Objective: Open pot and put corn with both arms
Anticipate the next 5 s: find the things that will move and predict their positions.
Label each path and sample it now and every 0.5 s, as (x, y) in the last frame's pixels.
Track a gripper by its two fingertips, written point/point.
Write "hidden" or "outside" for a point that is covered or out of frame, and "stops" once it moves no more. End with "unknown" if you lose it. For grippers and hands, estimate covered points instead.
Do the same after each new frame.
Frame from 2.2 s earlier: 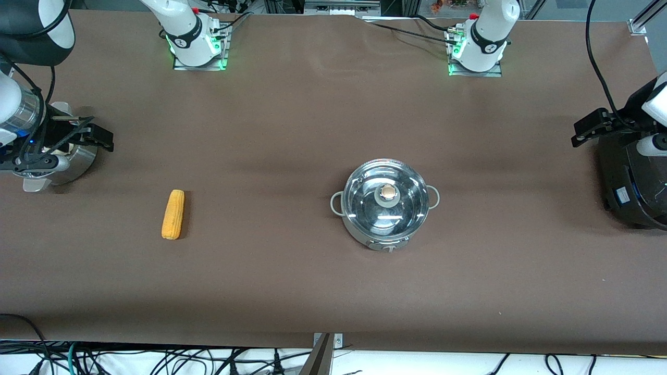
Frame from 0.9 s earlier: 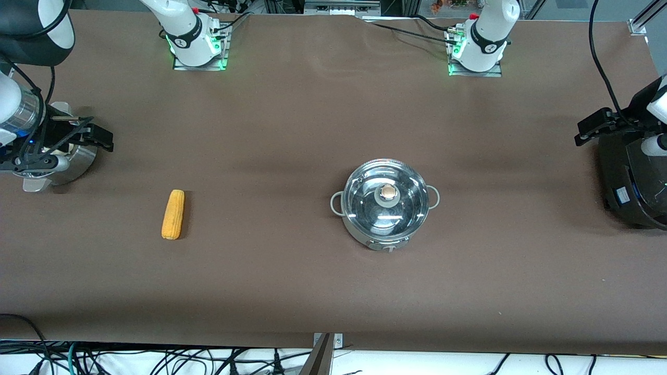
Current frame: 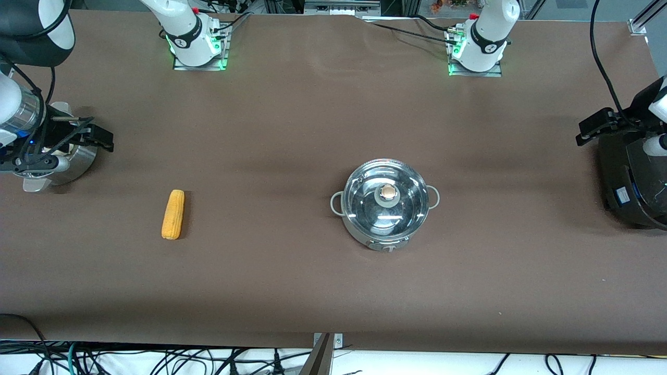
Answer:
robot's left gripper: (579, 141)/(623, 141) (579, 141)/(623, 141) (579, 141)/(623, 141) (588, 141)/(631, 140) (584, 141)/(627, 140) (583, 141)/(627, 140) (568, 140)/(610, 140) (541, 129)/(583, 133) (539, 145)/(578, 150) (509, 163)/(542, 165) (441, 174)/(474, 170)
robot's right gripper: (69, 148)/(110, 148) (69, 149)/(110, 148) (65, 150)/(106, 149) (68, 162)/(109, 162) (72, 165)/(112, 164) (78, 165)/(117, 164) (79, 166)/(118, 165) (80, 167)/(118, 167) (90, 189)/(127, 189) (118, 214)/(150, 213) (132, 223)/(162, 221)

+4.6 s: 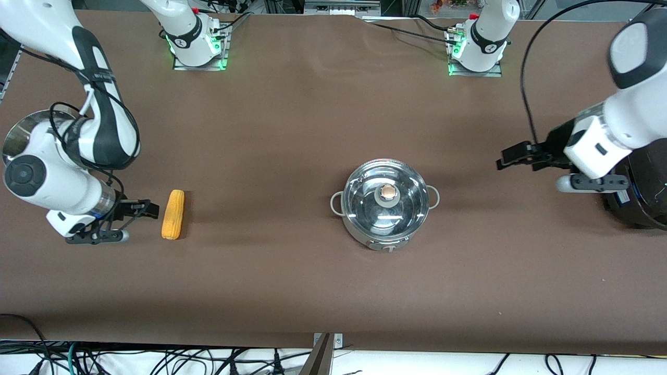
yellow corn cob: (173, 215) (173, 215) (173, 215) (174, 215) (175, 215) (176, 215) (176, 216) (176, 219) (181, 218) (186, 217) (191, 217)
glass pot lid with knob: (387, 198) (387, 198) (387, 198) (387, 198) (387, 198) (387, 198) (387, 198) (387, 199) (391, 201) (396, 202) (400, 204)
robot's left gripper: (499, 165)/(532, 166) (431, 173)/(464, 169) (388, 172)/(420, 168) (371, 178)/(401, 173) (369, 181)/(399, 175) (372, 188)/(402, 182) (371, 192)/(399, 186) (375, 192)/(396, 188) (377, 193)/(393, 189) (377, 193)/(393, 189) (391, 196)/(408, 192)
robot's right gripper: (123, 216)/(154, 215) (133, 223)/(163, 222) (144, 224)/(172, 223) (156, 220)/(183, 219) (159, 217)/(186, 216) (170, 217)/(183, 216) (171, 218)/(183, 217) (172, 221)/(182, 221) (166, 225)/(176, 224) (173, 222)/(183, 221) (187, 220)/(198, 219)

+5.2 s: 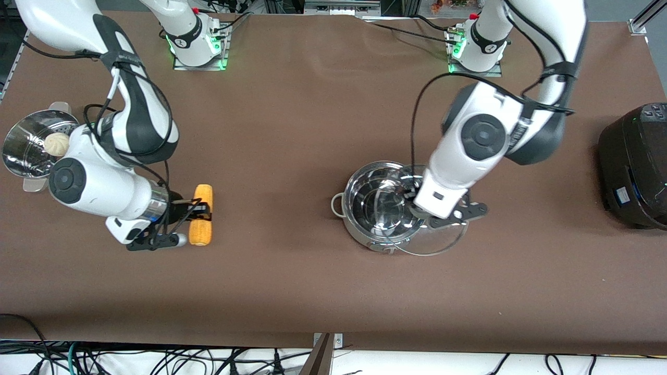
yellow corn cob: (201, 215) (276, 201) (350, 208) (369, 209) (382, 201) (382, 205) (395, 211) stops
glass pot lid with knob: (421, 210) (501, 223) (538, 213) (518, 205) (511, 206) stops
robot's left gripper: (412, 203)/(429, 198) (499, 216)/(517, 214) (538, 206)/(553, 205) (513, 200)/(527, 199) (511, 201)/(537, 199) (552, 183)/(584, 181) (578, 143)/(616, 138) (577, 144)/(615, 138) (586, 142)/(627, 137) stops
robot's right gripper: (198, 218)/(208, 217) (277, 205)/(289, 204) (347, 213)/(358, 211) (368, 215)/(379, 214) (380, 204)/(390, 202) (372, 204)/(392, 202) (361, 205)/(389, 201) (278, 218)/(311, 215) (160, 210)/(194, 208) (107, 198)/(146, 198) (48, 145)/(92, 153)

